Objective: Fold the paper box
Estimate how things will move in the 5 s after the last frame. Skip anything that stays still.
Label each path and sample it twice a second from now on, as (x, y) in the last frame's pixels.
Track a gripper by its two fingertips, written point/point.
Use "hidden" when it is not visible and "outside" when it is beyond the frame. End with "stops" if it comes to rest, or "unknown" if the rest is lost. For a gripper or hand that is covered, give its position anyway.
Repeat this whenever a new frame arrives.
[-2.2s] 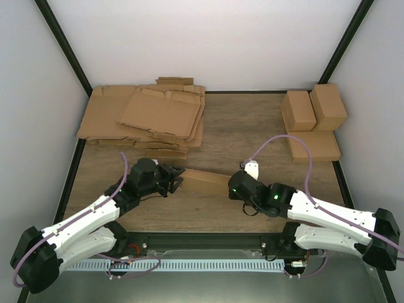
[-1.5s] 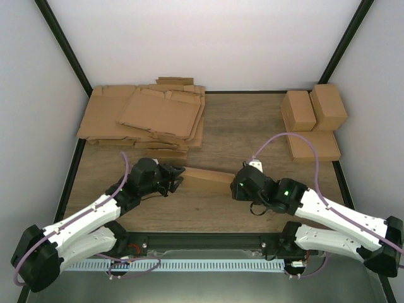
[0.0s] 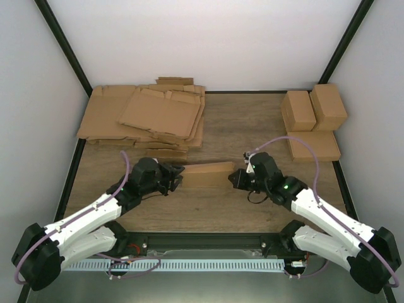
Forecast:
robot's left gripper: (182, 177)/(184, 168) (182, 176)/(184, 168) (182, 176)/(184, 168) (182, 177)/(184, 170) (183, 177)/(184, 170) (179, 182)/(182, 170) (178, 164)/(178, 163) (191, 157)/(191, 157) (190, 167)/(191, 167) (191, 167)/(191, 167) (191, 160)/(192, 160)
robot's right gripper: (229, 177)/(230, 177) (229, 158)/(229, 158) (228, 161)/(228, 161) stops

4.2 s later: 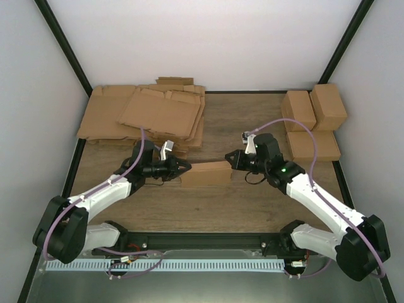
robot's left gripper: (191, 167)/(191, 167) (191, 166)/(191, 166) (190, 165)/(190, 165) (190, 161)/(191, 161) (189, 166)/(189, 166) (178, 143)/(189, 143) (183, 138)/(199, 156) (192, 150)/(203, 170) (195, 155)/(201, 173) (202, 160)/(205, 171) (204, 156)/(209, 173)
robot's right gripper: (226, 156)/(226, 156) (227, 164)/(227, 164) (228, 159)/(228, 159) (226, 163)/(226, 163) (227, 162)/(227, 162) (230, 161)/(230, 161) (238, 165)/(238, 165) (245, 169)/(245, 169) (247, 171)/(247, 171) (251, 168)/(251, 168) (253, 165)/(258, 164)

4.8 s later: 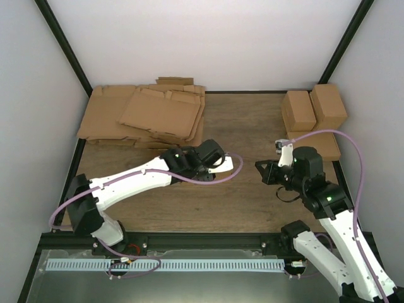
flat brown cardboard mailer box: (206, 172) (205, 172) (205, 173) (205, 171) (205, 169) (205, 168) (205, 167) (206, 166) (207, 165) (211, 165) (214, 170)
robot's left gripper: (207, 158)/(210, 169) (176, 131)/(196, 148) (147, 138)/(170, 141) (145, 141)/(167, 144) (145, 143)/(167, 147) (151, 147)/(171, 151) (167, 175)/(183, 170) (177, 170)/(187, 164) (183, 166)/(189, 162) (187, 158)/(191, 157) (193, 160)/(198, 163)
robot's right gripper: (256, 163)/(257, 163) (233, 163)/(246, 151) (204, 172)/(207, 149) (201, 177)/(201, 157) (202, 173)/(201, 154) (206, 177)/(206, 158) (205, 177)/(215, 163) (211, 183)/(221, 175) (211, 181)/(221, 174) (212, 177)/(221, 169) (206, 164)/(214, 149)

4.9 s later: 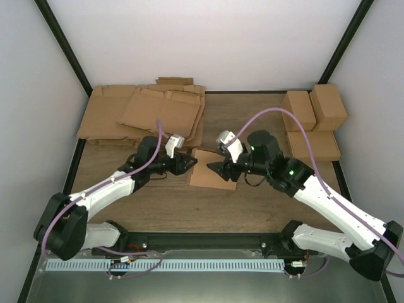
flat brown cardboard mailer box: (214, 169) (216, 175) (218, 181) (218, 181) (217, 180) (216, 174) (219, 163) (229, 155) (229, 153) (229, 151) (223, 151)
robot's left gripper: (192, 158)/(197, 160) (197, 167)/(202, 172) (197, 171)/(202, 176) (195, 173)/(199, 179) (195, 168)/(199, 175) (191, 165)/(199, 179) (153, 134)/(173, 155) (164, 148)/(183, 162) (172, 154)/(191, 162) (182, 159)/(189, 140) (200, 162)/(202, 146)
robot's right gripper: (208, 165)/(217, 151) (209, 168)/(212, 150) (213, 178)/(213, 160) (221, 172)/(220, 152) (221, 178)/(217, 161) (219, 176)/(218, 167) (221, 158)/(224, 150) (238, 150)/(245, 146) (242, 142)/(247, 134) (228, 158)/(231, 151) (219, 159)/(221, 152)

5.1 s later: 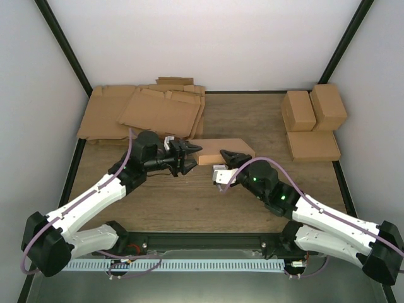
flat brown cardboard mailer box: (222, 151) (222, 151) (214, 138) (212, 123) (217, 114) (219, 112) (218, 110) (225, 114) (244, 123) (264, 133) (300, 150)
robot's left gripper: (200, 160)/(201, 148) (200, 159)/(201, 152) (198, 154)/(198, 146) (194, 134)/(194, 127) (198, 127)/(197, 120) (199, 127)/(197, 120) (195, 125)/(194, 118) (196, 125)/(195, 118) (196, 136)/(197, 122) (189, 145)/(193, 124) (185, 147)/(191, 128)
robot's right gripper: (219, 159)/(221, 152) (218, 160)/(220, 151) (214, 167)/(225, 141) (215, 148)/(231, 145) (215, 131)/(216, 149) (209, 125)/(210, 137) (206, 117)/(208, 129) (204, 119)/(206, 125) (213, 128)/(213, 132) (246, 139)/(246, 142) (284, 156)/(284, 159)

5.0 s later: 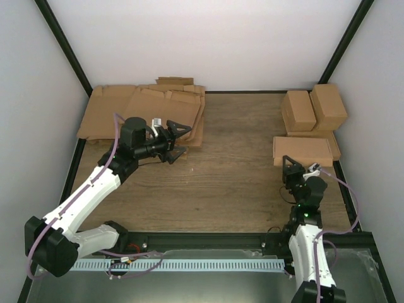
flat brown cardboard mailer box: (302, 151) (306, 151) (324, 146) (323, 144) (321, 142) (320, 143) (319, 147) (319, 148) (319, 148) (319, 143) (319, 140)
robot's left gripper: (185, 148)/(190, 128) (184, 151)/(190, 132) (183, 151)/(189, 133) (185, 153)/(192, 134) (185, 153)/(193, 135) (185, 152)/(192, 135) (184, 153)/(192, 135) (184, 153)/(192, 136) (183, 153)/(192, 136) (183, 156)/(192, 139) (184, 157)/(193, 140)
robot's right gripper: (284, 157)/(284, 160) (289, 157)/(289, 160) (307, 150)/(307, 154) (309, 146)/(309, 150) (308, 142)/(307, 147) (309, 140)/(307, 156) (311, 144)/(311, 165) (318, 145)/(320, 165) (318, 165)/(318, 165) (312, 159)/(312, 159) (311, 155)/(312, 160)

